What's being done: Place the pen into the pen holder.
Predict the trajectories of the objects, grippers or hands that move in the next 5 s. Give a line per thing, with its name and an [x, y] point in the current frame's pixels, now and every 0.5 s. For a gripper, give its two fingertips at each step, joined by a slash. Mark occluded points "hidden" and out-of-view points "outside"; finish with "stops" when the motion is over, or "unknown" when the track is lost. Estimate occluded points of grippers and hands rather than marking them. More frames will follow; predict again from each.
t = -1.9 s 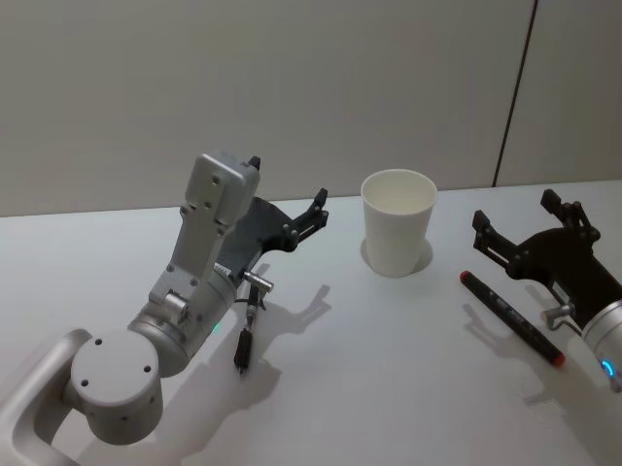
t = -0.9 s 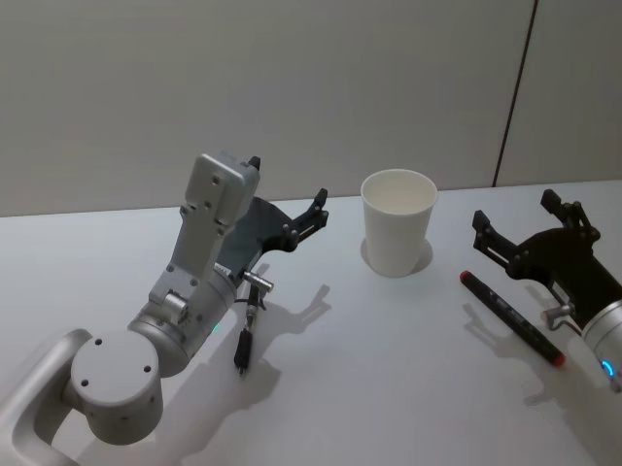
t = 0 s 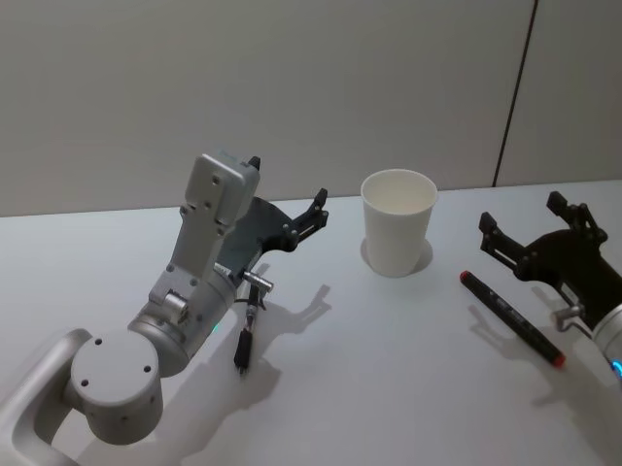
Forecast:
robot's right gripper: [484, 218]/[550, 197] [505, 224]/[572, 204] [522, 239]/[588, 220] [530, 259]/[595, 242] [522, 280]/[584, 261] [509, 294]/[568, 273] [500, 301]/[557, 279] [494, 303]/[551, 280] [488, 305]/[545, 282] [484, 309]/[541, 286] [477, 314]/[533, 290]

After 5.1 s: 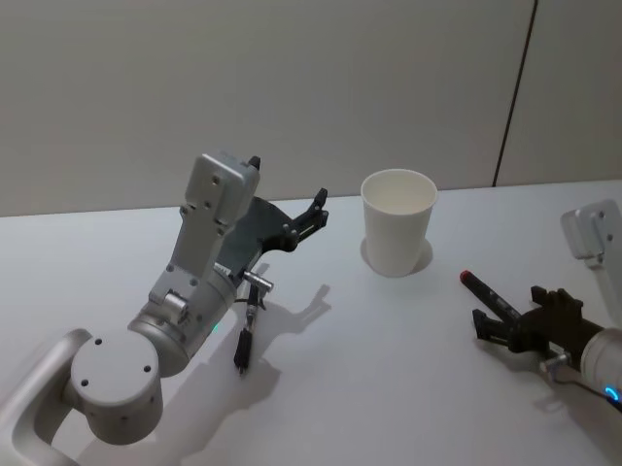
black marker with red ends: [512, 318] [512, 318] [512, 318] [512, 318] [512, 318] [512, 316] [513, 311] [509, 290] [502, 250] [491, 201] [473, 163]
robot's right gripper: [477, 315]/[532, 292] [473, 317]/[528, 294] [476, 316]/[521, 297] [478, 315]/[518, 298] [485, 311]/[520, 297] [496, 306]/[513, 299] [502, 302]/[512, 298] [496, 284]/[507, 279] [489, 240]/[500, 235] [487, 183]/[499, 177] [470, 127]/[482, 121]

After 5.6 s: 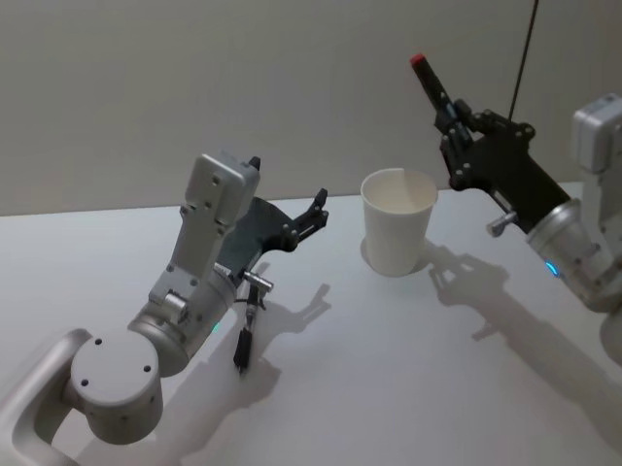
black marker with red ends: [452, 116] [423, 120] [397, 123] [381, 126] [373, 136] [367, 149] hidden [404, 196] stops
robot's right gripper: [441, 113]/[453, 106] [415, 116]/[425, 109] [386, 119]/[396, 112] [370, 122]/[380, 115] [361, 130]/[371, 123] [350, 137]/[367, 123] [337, 146]/[377, 115] [337, 144]/[389, 105] [357, 139]/[411, 102] [387, 146]/[445, 111] [408, 158]/[469, 124]

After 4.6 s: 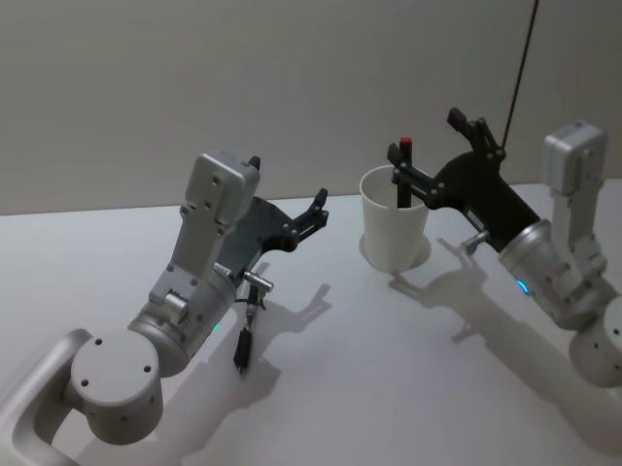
robot's left gripper: [258, 164]/[320, 195] [258, 164]/[320, 195] [258, 164]/[320, 195] [258, 164]/[320, 195] [258, 164]/[320, 195] [255, 166]/[318, 196] [239, 178]/[302, 207] [225, 199]/[288, 228] [217, 226]/[281, 255] [213, 252]/[277, 280] [219, 279]/[280, 307]
robot's right gripper: [391, 148]/[450, 113] [409, 158]/[469, 125] [434, 174]/[496, 145] [468, 203]/[533, 181] [478, 215]/[545, 195] stops

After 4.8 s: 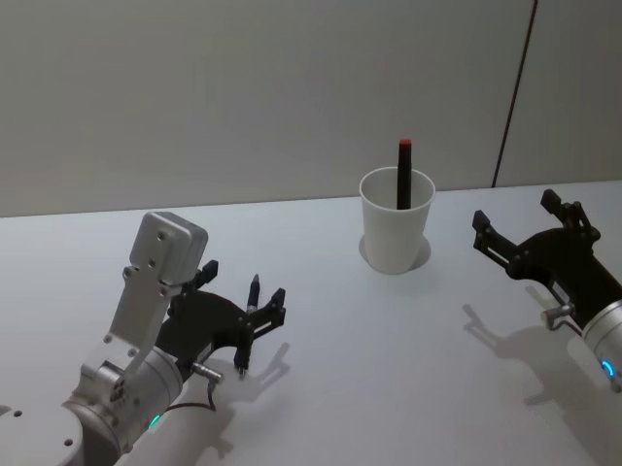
black ballpoint pen with silver tip: [248, 326] [248, 326] [248, 326] [248, 326] [248, 326] [248, 326] [248, 326] [248, 326] [253, 326] [258, 325] [261, 325]
robot's left gripper: [216, 269]/[279, 297] [223, 293]/[284, 322] [227, 304]/[287, 333] [224, 311]/[283, 338] [215, 316]/[276, 340] [216, 322]/[276, 345] [220, 327]/[281, 348] [222, 332]/[283, 351] [225, 333]/[282, 350] [238, 336]/[269, 346] [247, 341]/[258, 344]

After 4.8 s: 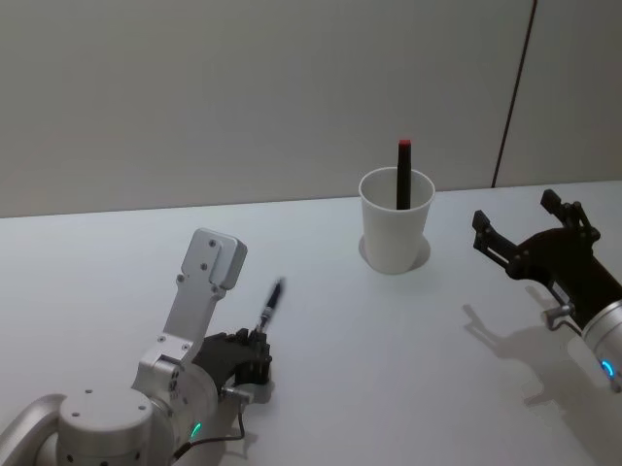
black ballpoint pen with silver tip: [261, 325] [261, 324] [254, 301] [248, 253] [269, 207] [321, 183] [377, 182] [417, 199] [430, 205] [438, 209] [443, 211]
robot's left gripper: [246, 340]/[259, 344] [246, 341]/[258, 344] [240, 321]/[251, 325] [228, 273]/[240, 276] [250, 228]/[261, 232] [298, 207]/[309, 213] [353, 207]/[363, 214] [390, 223]/[400, 231] [406, 230]/[415, 239] [410, 232]/[419, 242] [412, 233]/[421, 242]

